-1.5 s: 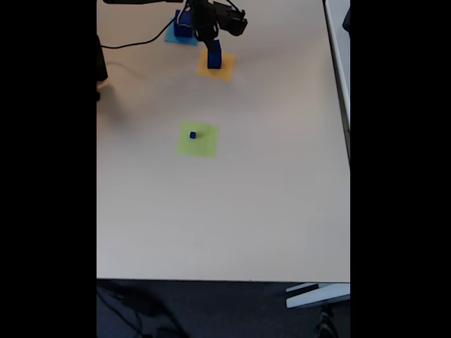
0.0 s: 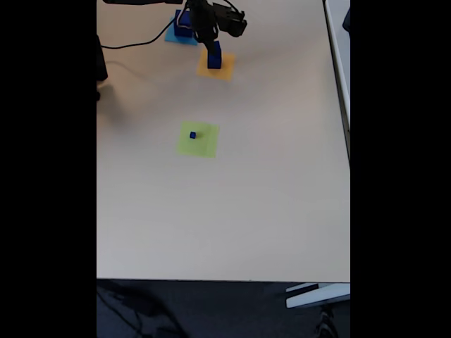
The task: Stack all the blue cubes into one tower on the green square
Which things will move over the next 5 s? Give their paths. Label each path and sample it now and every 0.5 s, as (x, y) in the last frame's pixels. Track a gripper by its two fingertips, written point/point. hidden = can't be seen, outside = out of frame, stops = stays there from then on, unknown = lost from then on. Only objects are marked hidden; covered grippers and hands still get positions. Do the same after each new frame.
gripper: (214, 47)/(215, 53) (214, 47)/(215, 53) (214, 47)/(214, 52) (214, 47)/(215, 53) (214, 47)/(215, 55) (221, 38)/(226, 51) (240, 37)/(250, 48) (223, 82)/(227, 95) (213, 108)/(215, 122) (204, 115)/(204, 128) (198, 122)/(198, 134)

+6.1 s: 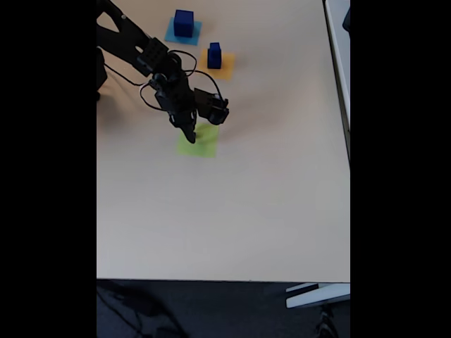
gripper: (195, 130)/(195, 140) (195, 130)/(194, 138) (195, 130)/(194, 134) (194, 130)/(194, 133) (194, 130)/(194, 132) (198, 112)/(198, 114) (220, 62)/(220, 64) (225, 36)/(225, 38) (218, 35)/(218, 37) (218, 39)/(219, 41) (220, 40)/(220, 42)

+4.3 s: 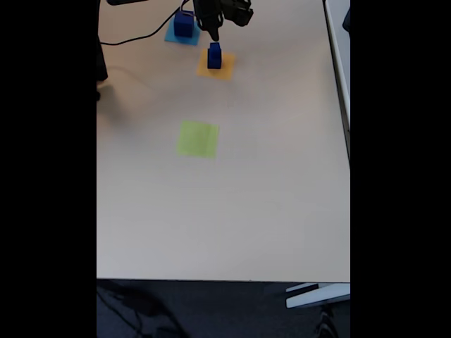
gripper: (218, 37)/(218, 39) (219, 39)/(219, 41) (220, 40)/(221, 42) (218, 41)/(218, 42) (218, 41)/(218, 43) (217, 43)/(218, 45) (217, 43)/(217, 45) (217, 44)/(217, 46) (217, 44)/(217, 49) (220, 41)/(223, 50) (236, 3)/(244, 15)

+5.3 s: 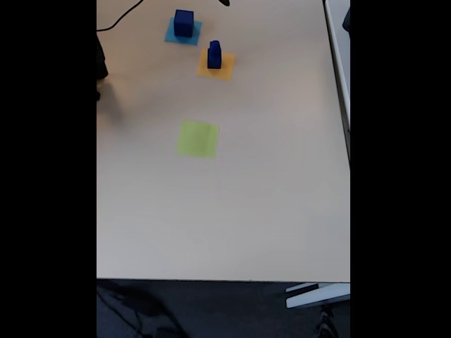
large blue cube: (184, 23) (184, 23) (184, 23) (184, 23) (184, 23) (184, 23) (186, 24) (186, 25) (188, 23) (187, 16) (210, 8)
gripper: outside/(231, 4) outside/(218, 15) outside/(209, 28) outside/(201, 29) (194, 11)/(191, 41) (188, 20)/(186, 45) (189, 25)/(188, 38) (190, 26)/(189, 38) (191, 24)/(191, 36) (191, 17)/(191, 29) (211, 4)/(217, 16)

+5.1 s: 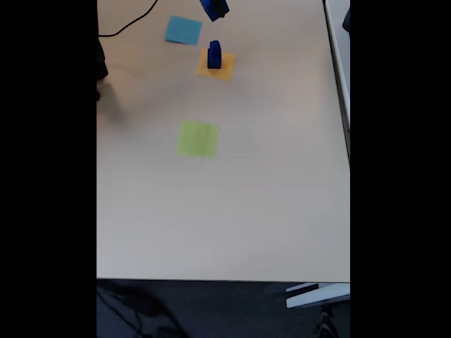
large blue cube: (214, 6) (229, 6) (220, 42) (205, 84) (200, 109) (198, 123) (201, 124) (200, 123) (199, 125) (199, 127) (198, 130)
gripper: (215, 3)/(222, 15) (229, 7)/(242, 13) (222, 45)/(230, 54) (209, 84)/(213, 97) (205, 107)/(206, 122) (199, 120)/(200, 135) (208, 123)/(207, 139) (202, 119)/(200, 135) (203, 120)/(202, 135) (202, 123)/(200, 138) (202, 126)/(200, 141)

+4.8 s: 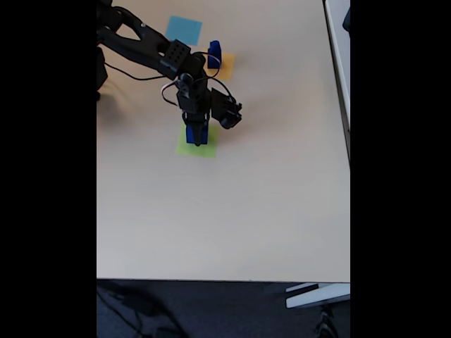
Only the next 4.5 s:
gripper: (201, 126)/(199, 141) (203, 126)/(201, 141) (203, 127)/(201, 142) (203, 127)/(202, 145) (204, 128)/(204, 156) (220, 111)/(227, 142) (220, 55)/(228, 84) (211, 18)/(221, 46) (207, 1)/(215, 31) (206, 3)/(214, 31)

